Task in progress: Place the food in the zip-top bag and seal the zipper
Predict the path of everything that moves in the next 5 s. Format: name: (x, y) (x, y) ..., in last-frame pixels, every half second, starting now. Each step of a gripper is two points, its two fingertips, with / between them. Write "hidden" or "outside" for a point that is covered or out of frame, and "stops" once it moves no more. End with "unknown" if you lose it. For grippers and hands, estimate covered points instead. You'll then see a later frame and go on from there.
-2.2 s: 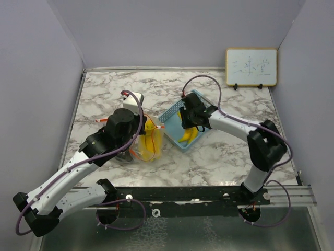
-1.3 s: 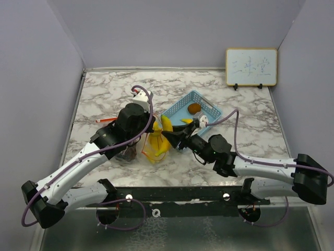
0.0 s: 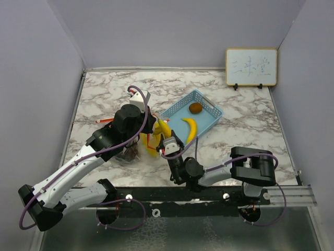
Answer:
yellow banana: (166, 134) (175, 160) (183, 188) stops
robot's left gripper: (155, 118)/(155, 118) (155, 119)/(155, 119) (155, 118)/(155, 118) (155, 118)/(155, 118) (146, 116)/(146, 116) (126, 116)/(126, 116) (133, 127)/(133, 127) (137, 123)/(137, 123) stops
robot's right gripper: (161, 133)/(170, 129) (156, 137)/(171, 130) (166, 124)/(181, 118) (155, 144)/(166, 136) (160, 135)/(161, 134) (157, 106)/(158, 106) (163, 125)/(172, 120) (186, 174)/(197, 171) (179, 194)/(194, 192) (167, 192)/(185, 191) (174, 190)/(192, 189)

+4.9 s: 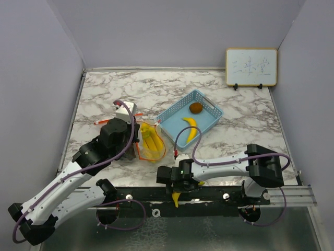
yellow banana: (185, 190) (181, 181) (177, 172) (165, 149) (154, 130) (154, 140) stops
yellow banana: (192, 130) (192, 130) (192, 130) (192, 130) (192, 130) (192, 130) (192, 130) (190, 130) (189, 129) (179, 128) (163, 131)
robot's right gripper: (172, 191)/(189, 190) (183, 185)/(190, 185) (172, 178)/(178, 175) (142, 154)/(147, 149) (147, 134)/(152, 130) (142, 146)/(159, 133) (170, 105)/(189, 103) (180, 124)/(196, 124) (186, 126)/(192, 125) (167, 118)/(172, 115) (150, 129)/(153, 125)

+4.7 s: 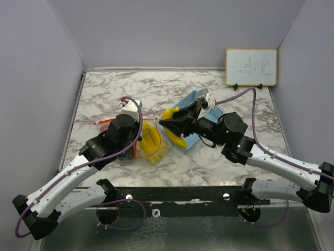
yellow banana: (171, 128) (156, 133) (155, 134) (157, 136) (159, 138) (159, 139) (158, 138) (158, 138) (158, 138) (158, 139) (157, 136)
brown kiwi: hidden (196, 108) (196, 108) (196, 108) (196, 108) hidden hidden hidden hidden (151, 134) (157, 134)
robot's right gripper: (160, 119)/(164, 113) (150, 123)/(154, 119) (146, 117)/(152, 114) (145, 123)/(163, 114) (157, 106)/(179, 100) (179, 105)/(197, 106) (186, 108)/(202, 110) (192, 109)/(202, 110) (164, 118)/(173, 113) (148, 141)/(153, 135) (152, 138)/(163, 132)

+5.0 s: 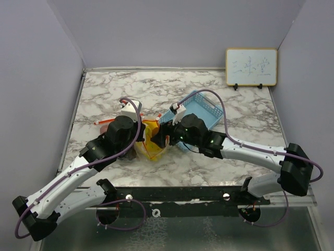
clear zip-top bag with orange zipper: (152, 139) (153, 139) (152, 140) (152, 140) (159, 137) (160, 146) (163, 155) (165, 158) (165, 157) (162, 153) (162, 152)
yellow banana: (153, 140) (153, 141) (153, 142) (153, 142) (160, 143) (156, 144) (161, 154) (162, 156) (161, 155) (158, 151) (158, 151)
yellow banana: (157, 136) (158, 137) (159, 138) (159, 138) (164, 135) (168, 147) (174, 154) (175, 155) (173, 150) (171, 145) (170, 146)
bunch of small yellow bananas: (151, 143) (152, 143) (151, 143) (151, 143) (153, 132) (148, 147) (153, 158) (154, 162) (154, 162) (151, 159) (151, 159)
robot's left gripper: (144, 125)/(144, 125) (145, 125)/(145, 125) (146, 126)/(147, 126) (148, 127)/(148, 127) (125, 116)/(145, 126) (138, 129)/(150, 152) (150, 136)/(156, 157) (160, 142)/(161, 147) (161, 142)/(161, 142) (157, 139)/(157, 139) (157, 139)/(157, 140)
robot's right gripper: (151, 138)/(164, 132) (155, 134)/(171, 127) (147, 117)/(165, 116) (156, 117)/(157, 117) (151, 112)/(153, 111) (152, 127)/(152, 125) (154, 143)/(153, 141) (154, 145)/(154, 143) (156, 145)/(155, 141) (158, 148)/(156, 132) (150, 140)/(150, 125)

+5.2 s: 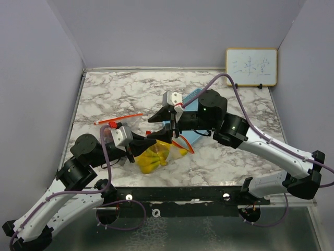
clear zip-top bag with orange zipper: (162, 152) (161, 153) (161, 153) (162, 154) (162, 153) (162, 153) (156, 152) (148, 150) (128, 142) (129, 140) (136, 143)
yellow banana: (158, 151) (158, 151) (158, 152) (159, 153) (159, 152) (159, 151) (153, 151) (145, 151) (125, 139) (125, 138) (132, 142)
yellow banana: (170, 146) (170, 146) (170, 145) (171, 147) (170, 145) (170, 145) (164, 146) (156, 144) (134, 130) (134, 128) (142, 132)
bunch of small yellow bananas: (151, 159) (151, 160) (151, 160) (152, 161) (152, 160) (152, 160) (147, 160) (140, 159) (120, 150) (122, 148) (128, 152)
robot's left gripper: (157, 140)/(157, 140) (156, 140)/(156, 140) (156, 141)/(156, 141) (156, 141)/(156, 141) (157, 140)/(157, 140) (157, 140)/(158, 140) (152, 138)/(152, 139) (143, 136)/(143, 136) (116, 128)/(116, 128) (116, 126)/(117, 126) (126, 129)/(126, 129)
robot's right gripper: (147, 136)/(148, 122) (155, 129)/(155, 119) (158, 137)/(153, 125) (155, 134)/(151, 123) (153, 134)/(150, 126) (153, 133)/(151, 129) (152, 132)/(152, 130) (155, 132)/(155, 131) (163, 132)/(163, 131) (161, 135)/(163, 117) (154, 129)/(149, 107)

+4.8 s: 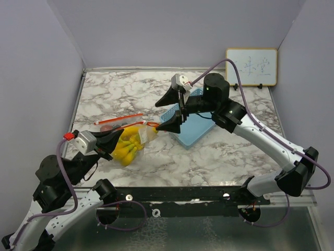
clear zip-top bag with orange zipper: (134, 142) (140, 145) (140, 145) (139, 145) (135, 147) (133, 148) (135, 147) (157, 137) (160, 144) (165, 144) (161, 143)
yellow banana: (130, 140) (135, 144) (135, 143) (134, 142) (130, 144) (129, 146) (130, 146) (156, 138) (160, 143) (166, 144) (163, 143)
yellow banana: (139, 131) (147, 135) (148, 134) (147, 133) (143, 135) (141, 136) (144, 136) (162, 131) (165, 136) (171, 138) (168, 137)
bunch of small yellow bananas: (126, 150) (131, 154) (132, 153) (131, 152) (127, 154) (126, 155) (128, 154) (158, 144) (159, 151) (165, 152) (160, 150)
robot's left gripper: (123, 127)/(123, 128) (128, 129)/(128, 129) (129, 129)/(129, 129) (129, 128)/(129, 128) (124, 129)/(124, 129) (115, 129)/(116, 129) (116, 130)/(116, 130) (105, 118)/(126, 130) (141, 119)/(156, 139) (154, 125)/(164, 144) (164, 134)/(164, 135)
robot's right gripper: (156, 128)/(155, 106) (153, 131)/(147, 118) (152, 131)/(148, 123) (150, 129)/(149, 126) (148, 128)/(148, 127) (152, 129)/(152, 127) (160, 126)/(159, 124) (164, 124)/(164, 122) (166, 127)/(166, 126) (169, 130)/(168, 129) (170, 131)/(170, 129)

